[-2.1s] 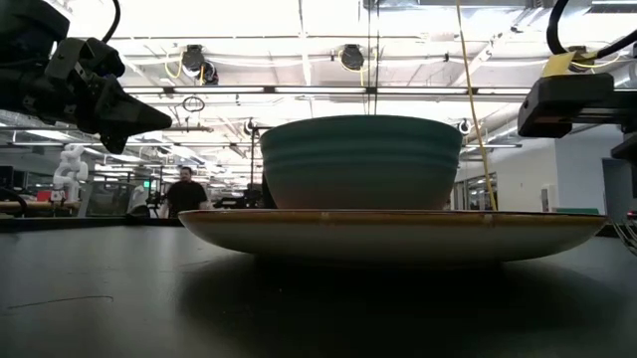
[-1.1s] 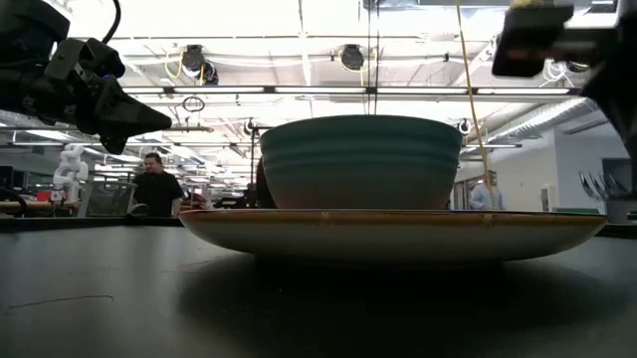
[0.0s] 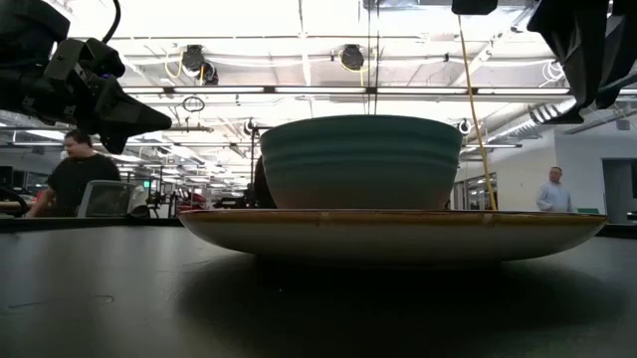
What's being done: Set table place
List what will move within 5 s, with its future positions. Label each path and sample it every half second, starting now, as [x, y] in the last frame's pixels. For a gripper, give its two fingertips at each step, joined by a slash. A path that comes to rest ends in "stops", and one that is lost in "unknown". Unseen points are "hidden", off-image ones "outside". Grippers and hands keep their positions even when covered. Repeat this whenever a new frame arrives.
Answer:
fork with teal handle: [595, 100] [567, 104] [559, 120] [550, 136] [541, 140] [535, 152] [526, 157] [535, 187] [524, 182] [518, 178] [518, 191]
right gripper: [580, 114]/[603, 107] [533, 123]/[552, 123] [512, 140]/[529, 141] [491, 158]/[505, 159] [479, 165]/[493, 166] [476, 177]/[491, 179] [471, 183]/[485, 184] [485, 207]/[499, 208] [474, 201]/[488, 203] [466, 202]/[480, 204] [468, 211]/[482, 212]

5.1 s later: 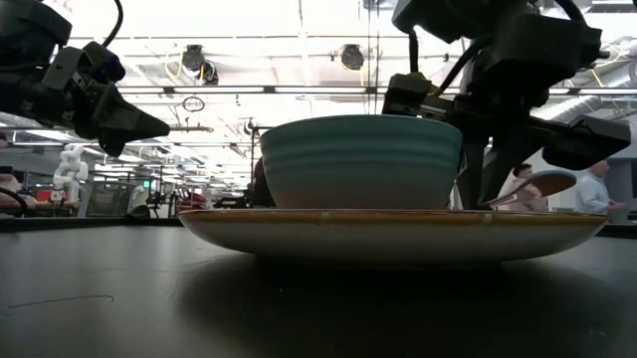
right gripper: [469, 213]/[483, 214] [467, 214]/[481, 215] [466, 216]/[480, 217] [466, 218]/[481, 219] [471, 225]/[488, 225] [471, 225]/[488, 225] [473, 228]/[491, 228] [473, 228]/[491, 228] [466, 225]/[483, 225] [467, 225]/[485, 225] [469, 225]/[490, 225]

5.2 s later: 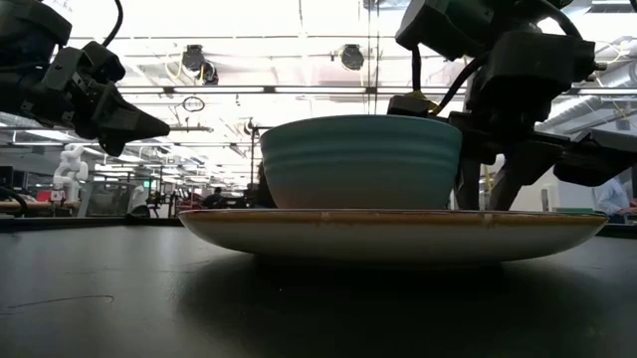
left gripper: [169, 127]/[165, 133] [169, 128]/[165, 134] [169, 128]/[165, 134] [169, 128]/[165, 134] [169, 128]/[165, 134] [169, 128]/[165, 134] [169, 128]/[165, 134] [169, 129]/[165, 135] [169, 129]/[165, 135] [169, 129]/[165, 135] [167, 76]/[166, 83]
right gripper: [470, 225]/[492, 225] [464, 223]/[489, 223] [471, 213]/[494, 214] [473, 132]/[488, 132] outside outside [473, 0]/[483, 0] [482, 21]/[486, 24] [486, 37]/[488, 43] stops

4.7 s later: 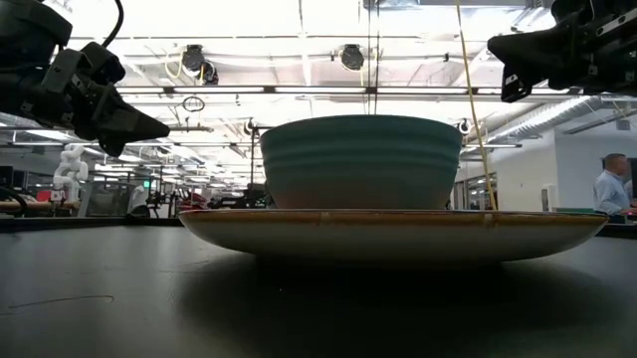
left gripper: [169, 129]/[165, 135] [165, 40]/[166, 48] [154, 15]/[154, 18] [155, 0]/[157, 0] outside outside outside outside outside outside outside
right gripper: [488, 42]/[490, 48] [488, 42]/[490, 48] [488, 42]/[490, 48] [488, 42]/[490, 48] [488, 47]/[489, 53] [488, 49]/[489, 55] [488, 51]/[489, 57] [488, 52]/[489, 58] [488, 53]/[489, 59] [488, 54]/[489, 60] [488, 58]/[489, 64]

